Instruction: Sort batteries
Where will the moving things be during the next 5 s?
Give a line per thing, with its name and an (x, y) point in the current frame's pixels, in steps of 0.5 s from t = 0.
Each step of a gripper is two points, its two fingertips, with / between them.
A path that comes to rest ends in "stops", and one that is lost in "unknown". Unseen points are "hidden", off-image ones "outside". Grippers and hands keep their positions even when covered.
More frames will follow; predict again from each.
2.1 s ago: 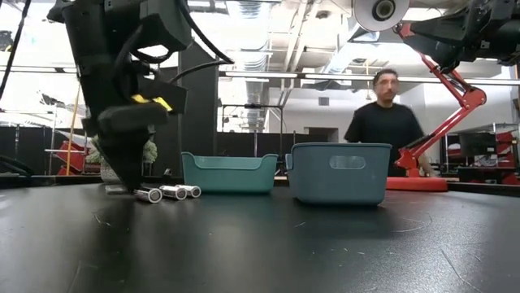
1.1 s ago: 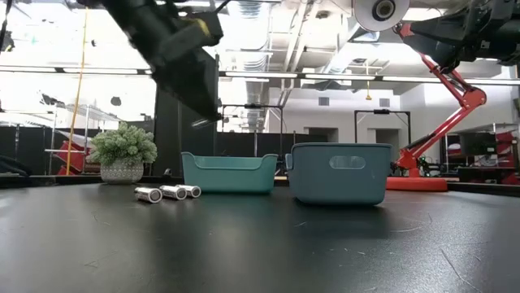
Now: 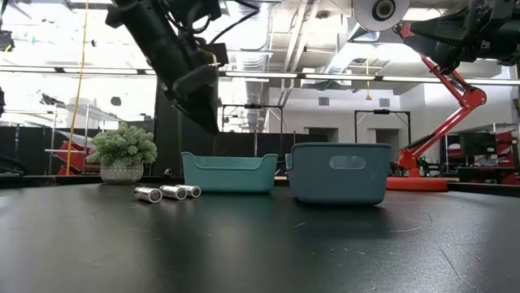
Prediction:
silver battery: (148, 195) (148, 195) (148, 195) (148, 195) (147, 195) (151, 187) (174, 131) (194, 47) hidden hidden hidden
left gripper: (214, 135)/(218, 132) (194, 129)/(202, 124) (152, 173)/(169, 168) (140, 177)/(160, 173) (137, 191)/(154, 186) (142, 194)/(152, 189) (165, 138)/(175, 132) (186, 52)/(195, 46) outside outside outside

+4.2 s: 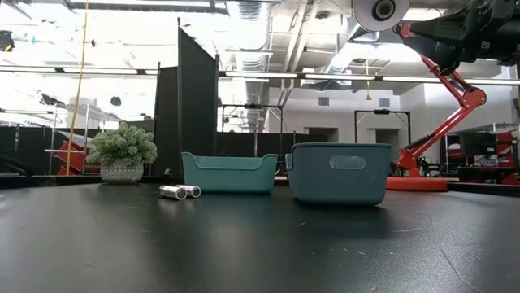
left gripper: outside outside outside (217, 113)/(222, 110) (220, 77)/(225, 73) (200, 102)/(204, 98) (194, 104)/(198, 101) stops
right gripper: (404, 40)/(411, 27) (404, 45)/(410, 31) (404, 49)/(410, 35) (422, 80)/(425, 66) (468, 150)/(462, 137) outside outside outside outside outside outside

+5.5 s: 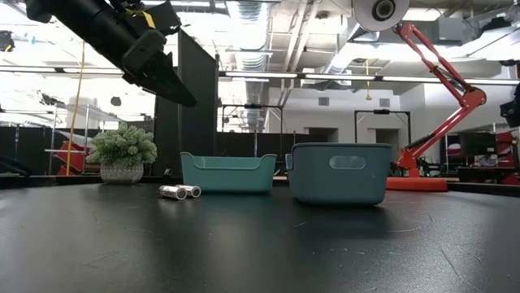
black and copper battery: hidden hidden hidden hidden hidden hidden hidden (426, 144) (346, 98) hidden hidden
left gripper: (193, 107)/(197, 103) (192, 106)/(196, 103) (191, 106)/(195, 103) (191, 106)/(195, 103) (191, 106)/(195, 103) (191, 106)/(195, 103) (191, 106)/(195, 103) (191, 106)/(195, 103) (191, 110)/(195, 107) (190, 118)/(195, 115) (191, 121)/(195, 118)
right gripper: outside outside outside outside outside outside outside (416, 149)/(409, 143) (334, 104)/(328, 98) (332, 110)/(324, 100) outside

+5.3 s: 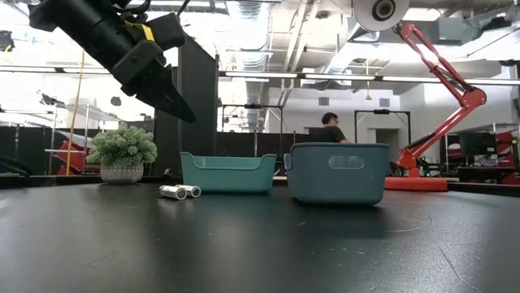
black and copper battery: hidden hidden hidden hidden hidden hidden hidden (390, 50) (341, 33) (328, 66) hidden
right gripper: outside outside outside outside outside outside outside (382, 39)/(375, 36) (336, 20)/(329, 17) (321, 71)/(316, 67) (337, 128)/(333, 123)

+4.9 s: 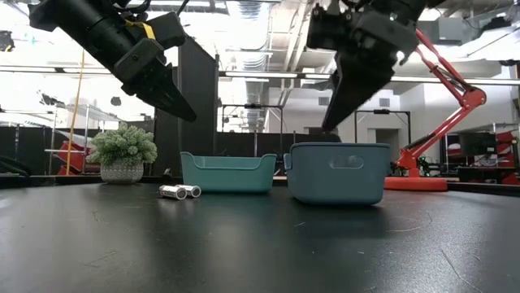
right gripper: (327, 133)/(323, 128) (378, 108)/(375, 103) outside outside outside outside outside outside outside outside outside

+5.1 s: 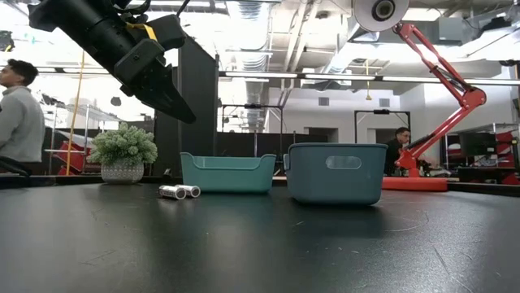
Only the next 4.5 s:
black and copper battery: hidden hidden hidden hidden (378, 28) (331, 99) hidden hidden hidden hidden
left gripper: (191, 124)/(195, 120) (191, 124)/(195, 120) (190, 123)/(194, 120) (189, 123)/(193, 120) (189, 123)/(193, 120) (188, 124)/(193, 120) (175, 127)/(182, 124) (147, 153)/(166, 150) (144, 188)/(167, 182) (153, 190)/(173, 186)
right gripper: outside outside outside outside (372, 34)/(366, 30) (332, 108)/(327, 103) (337, 116)/(331, 112) (337, 105)/(330, 100) (330, 89)/(324, 84) (328, 87)/(323, 82)

